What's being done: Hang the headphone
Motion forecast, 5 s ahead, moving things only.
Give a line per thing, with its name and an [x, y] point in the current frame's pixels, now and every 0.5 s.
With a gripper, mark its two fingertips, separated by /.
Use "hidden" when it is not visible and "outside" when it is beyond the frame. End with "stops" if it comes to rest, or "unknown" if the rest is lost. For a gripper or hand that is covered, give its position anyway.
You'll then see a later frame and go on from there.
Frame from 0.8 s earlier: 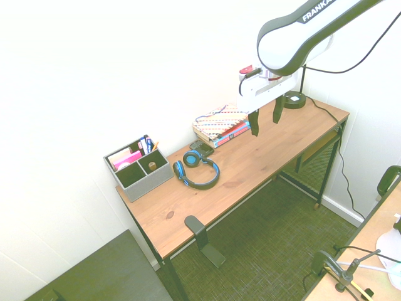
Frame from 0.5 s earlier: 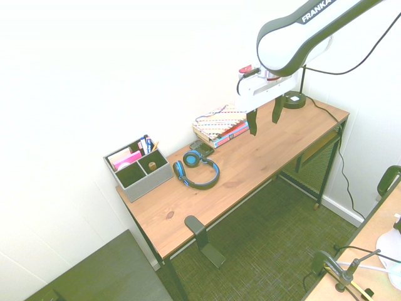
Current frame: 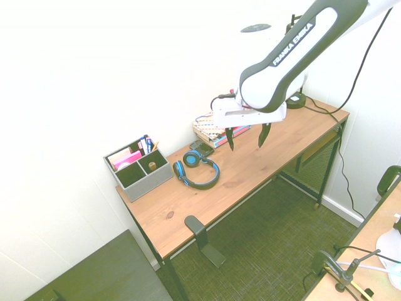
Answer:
blue and black headphones: [196, 170] [196, 170] [196, 170] [196, 170] [194, 171] [194, 172] [198, 189] [203, 222] [209, 255] [209, 268] [213, 269]
robot gripper: [232, 150]/[259, 147] [214, 167]/[241, 167] [210, 174]/[230, 175] [208, 180]/[221, 180] [211, 179]/[217, 179] [216, 172]/[220, 172] [220, 182]/[224, 181] [222, 206]/[226, 204] [224, 231]/[228, 228] [223, 245]/[227, 241] [217, 254]/[229, 242]

